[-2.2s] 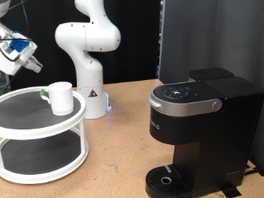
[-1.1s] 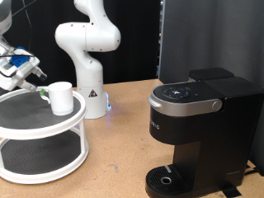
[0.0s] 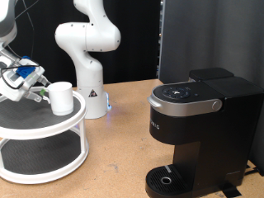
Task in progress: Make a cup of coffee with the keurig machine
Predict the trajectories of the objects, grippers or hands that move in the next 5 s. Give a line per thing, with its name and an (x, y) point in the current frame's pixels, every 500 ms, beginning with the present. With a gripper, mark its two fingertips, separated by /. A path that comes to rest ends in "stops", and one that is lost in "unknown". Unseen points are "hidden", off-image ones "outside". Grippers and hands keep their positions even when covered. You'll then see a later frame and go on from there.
white mug with green-taped handle: (60, 98) (60, 98) (60, 96) (59, 84) (62, 78) (69, 80) (86, 87) (101, 91) (109, 94) (110, 105) (112, 116)
robot gripper: (41, 99)/(50, 87) (43, 96)/(48, 89) (45, 93)/(47, 89) (43, 82)/(46, 77) (46, 75)/(49, 71) (53, 76)/(55, 72) (69, 82)/(71, 78) (84, 87)/(87, 82) (93, 90)/(95, 85) (94, 100)/(97, 95) (96, 111)/(99, 106)

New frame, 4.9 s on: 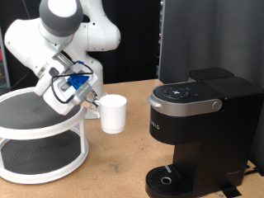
white mug with green-taped handle: (111, 113) (113, 126) (116, 137) (120, 141) (125, 145) (129, 149) (138, 152) (147, 155) (156, 158) (161, 161) (163, 164)
robot gripper: (96, 109)/(99, 104) (98, 121)/(101, 116) (101, 132)/(104, 127) (105, 136)/(108, 131) (109, 140)/(113, 135) (114, 144)/(118, 139) (123, 146)/(126, 141) (132, 149)/(135, 144) (140, 153)/(143, 148) (145, 156)/(148, 151) (147, 160)/(150, 155)

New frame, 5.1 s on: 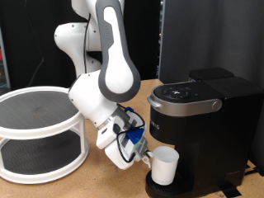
robot gripper: (148, 160)/(151, 156) (147, 164)/(151, 152) (140, 158)/(145, 141) (133, 149)/(137, 129) (128, 137)/(130, 117) (125, 115)/(128, 95) (122, 90)/(125, 74) (125, 79)/(126, 65) (136, 76)/(132, 65) (149, 75)/(137, 65) (161, 71)/(141, 61)

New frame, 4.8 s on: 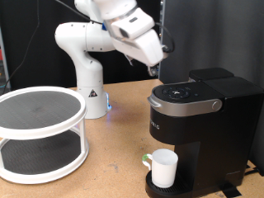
robot gripper: (153, 75)/(135, 65) (171, 64)/(151, 55) (171, 67)/(146, 58) (180, 67)/(154, 59) (188, 67)/(162, 58) (193, 68)/(166, 58) (193, 75)/(166, 63) (189, 84)/(165, 73) (184, 90)/(171, 85) (181, 93)/(176, 90) (181, 94)/(175, 92)

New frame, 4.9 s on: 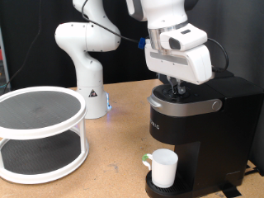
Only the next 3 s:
robot gripper: (181, 94)/(175, 92) (180, 95)/(175, 92) (179, 95)/(174, 92) (178, 96)/(173, 93) (177, 97)/(173, 93) (173, 98)/(169, 94) (174, 97)/(170, 94)

